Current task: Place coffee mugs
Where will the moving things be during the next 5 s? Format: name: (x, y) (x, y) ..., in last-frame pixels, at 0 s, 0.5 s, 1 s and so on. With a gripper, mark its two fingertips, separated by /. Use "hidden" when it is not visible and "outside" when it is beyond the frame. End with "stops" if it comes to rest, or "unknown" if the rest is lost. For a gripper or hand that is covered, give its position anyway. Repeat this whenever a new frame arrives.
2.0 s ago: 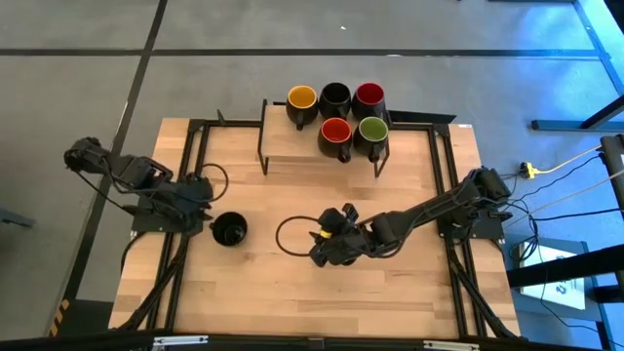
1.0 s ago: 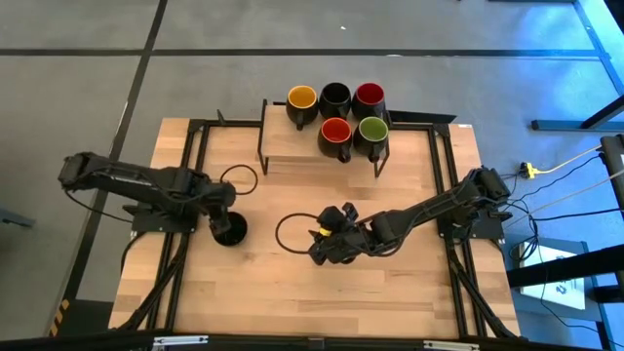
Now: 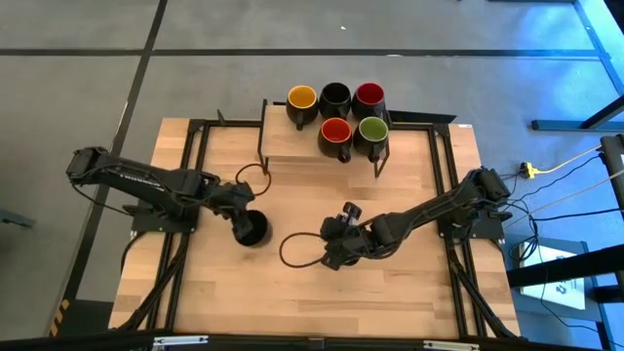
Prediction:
black mug: (253, 229) (266, 235) (273, 242) (274, 246) (275, 246) (275, 246) (275, 246) (275, 246) (276, 246) (289, 236) (296, 200)
robot's left gripper: (250, 219)/(251, 220) (261, 226)/(262, 226) (265, 237)/(266, 238) (262, 237)/(267, 240) (256, 238)/(258, 245) (245, 247)/(245, 255) (250, 243)/(250, 252) (258, 245)/(258, 256) (259, 251)/(259, 257) (267, 258)/(267, 262) (284, 216)/(287, 220)
robot's right gripper: (322, 236)/(327, 225) (338, 234)/(343, 224) (342, 237)/(346, 227) (343, 240)/(347, 229) (338, 251)/(342, 241) (318, 261)/(323, 252) (314, 262)/(319, 254) (313, 262)/(319, 254) (313, 261)/(319, 253) (319, 252)/(324, 241) (348, 221)/(352, 208)

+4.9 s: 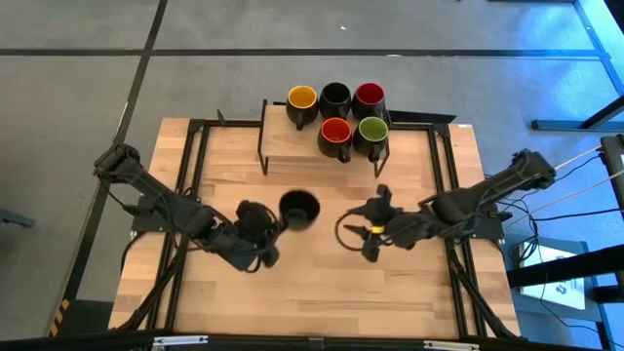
black mug: (297, 211) (292, 159) (293, 140) (293, 141) (300, 140) stops
robot's left gripper: (283, 229)/(284, 232) (285, 180)/(289, 182) (289, 158)/(292, 160) (290, 158)/(294, 159) (298, 159)/(302, 161) (298, 158)/(305, 161) (299, 159)/(306, 163) (300, 159)/(307, 163) (298, 153)/(305, 157) (302, 159)/(308, 164) (292, 194)/(292, 201)
robot's right gripper: (343, 227)/(347, 214) (359, 207)/(364, 195) (360, 203)/(366, 190) (360, 203)/(366, 191) (360, 203)/(366, 191) (360, 204)/(366, 192) (360, 204)/(366, 192) (360, 204)/(366, 192) (361, 204)/(366, 192) (361, 204)/(367, 192) (359, 213)/(363, 202)

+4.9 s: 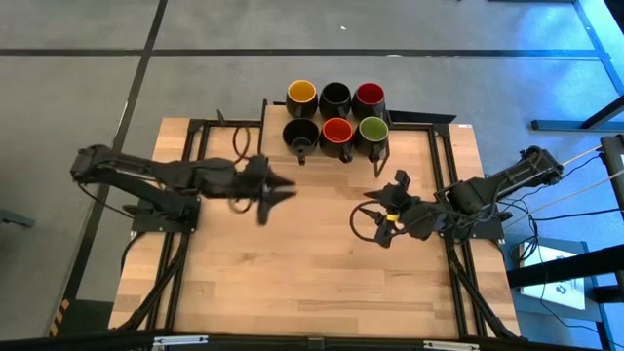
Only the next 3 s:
robot's left gripper: (297, 180)/(298, 188) (264, 211)/(264, 211) (257, 208)/(257, 208) (255, 210)/(254, 211) (256, 207)/(256, 208) (252, 209)/(252, 210) (246, 204)/(246, 204)
robot's right gripper: (360, 208)/(364, 196) (349, 219)/(349, 219) (353, 219)/(353, 217) (375, 219)/(375, 217) (384, 204)/(384, 202) (392, 201)/(392, 199) (392, 201)/(392, 199)

